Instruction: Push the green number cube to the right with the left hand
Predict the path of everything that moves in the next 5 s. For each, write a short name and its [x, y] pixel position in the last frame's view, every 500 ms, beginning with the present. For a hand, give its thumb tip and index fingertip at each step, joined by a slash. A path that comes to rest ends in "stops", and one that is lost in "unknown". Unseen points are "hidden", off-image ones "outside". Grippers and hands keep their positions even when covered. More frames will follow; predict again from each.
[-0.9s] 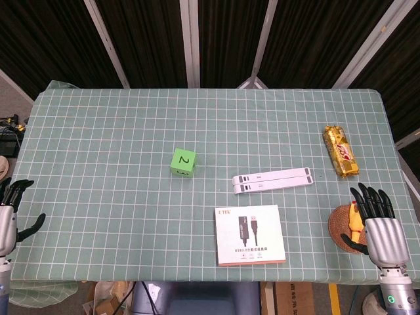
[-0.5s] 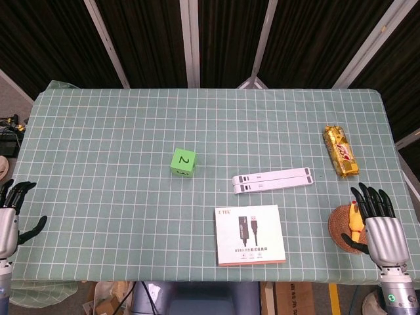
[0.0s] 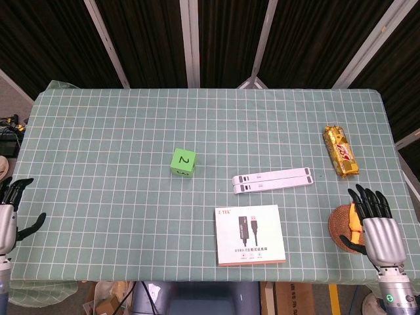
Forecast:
green number cube: [183, 163] [183, 163] [183, 163] [183, 163] [183, 163] [191, 164] [198, 166] [204, 167] stops
left robot hand: [44, 214]/[33, 179] [56, 179]/[57, 151] [96, 162]/[103, 141] [134, 174]/[143, 155] [159, 180]/[169, 162] [170, 183]/[179, 165] [180, 189]/[190, 172] [192, 189]/[202, 173] [202, 190]/[212, 173] [186, 167]/[196, 152] [172, 158]/[182, 140]
right robot hand: [341, 236]/[349, 190] [338, 237]/[344, 191] [335, 236]/[340, 191] [338, 235]/[343, 189] [339, 234]/[345, 188] [340, 234]/[347, 188] [341, 234]/[348, 188] [341, 234]/[349, 188] [342, 234]/[350, 188] [339, 235]/[345, 189] [338, 235]/[343, 190]

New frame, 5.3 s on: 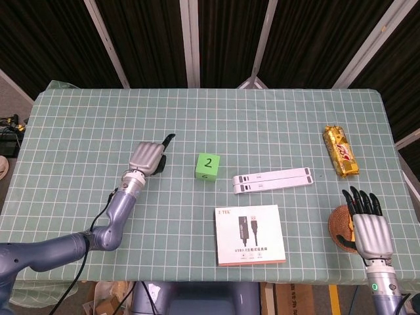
green number cube: [207, 167] [207, 167] [208, 167] [209, 168] [210, 170] [211, 174] [212, 178] [214, 182] [214, 184] stops
left robot hand: [165, 156]/[175, 135] [174, 165]/[183, 147] [185, 166]/[196, 149] [191, 169]/[202, 153] [190, 172]/[202, 157] [187, 176]/[199, 162] [185, 184]/[198, 171] [184, 193]/[198, 181] [184, 200]/[199, 190] [160, 188]/[175, 176] [85, 187]/[91, 162]

